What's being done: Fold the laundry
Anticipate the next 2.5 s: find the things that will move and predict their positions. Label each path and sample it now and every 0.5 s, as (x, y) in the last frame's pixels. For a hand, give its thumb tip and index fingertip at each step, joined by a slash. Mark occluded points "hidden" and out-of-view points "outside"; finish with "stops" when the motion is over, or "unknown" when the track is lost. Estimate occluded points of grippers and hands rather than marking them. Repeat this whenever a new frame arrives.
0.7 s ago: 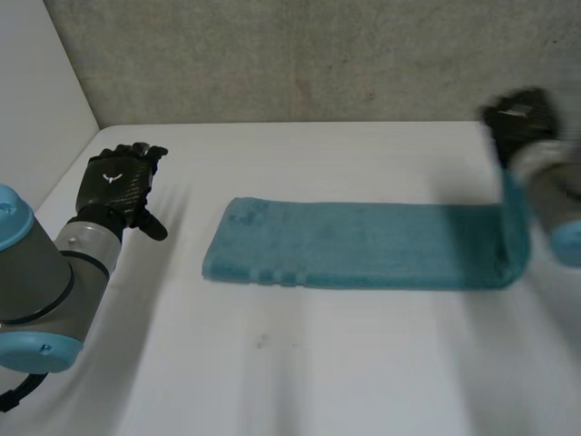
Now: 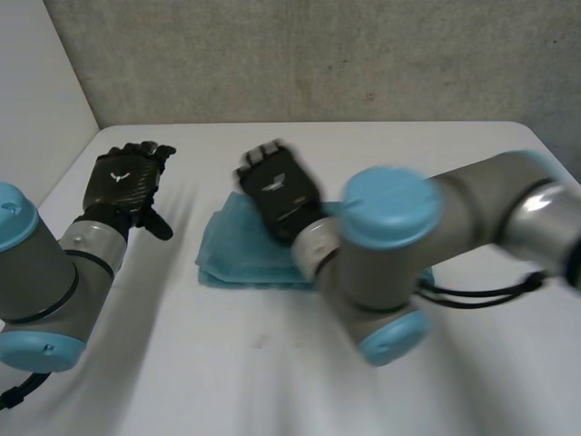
teal towel: (313, 243) (313, 243) (303, 244) (293, 246) (283, 247) (274, 245)
left robot hand: (169, 236)/(173, 150) (233, 240)/(250, 167) (218, 237)/(232, 160) (203, 234)/(215, 153) (207, 240)/(219, 160) (242, 260)/(254, 187)
right robot hand: (251, 198)/(237, 173) (424, 286)/(411, 235) (384, 254)/(368, 209) (344, 221)/(325, 184) (316, 217)/(296, 174) (306, 256)/(287, 188)

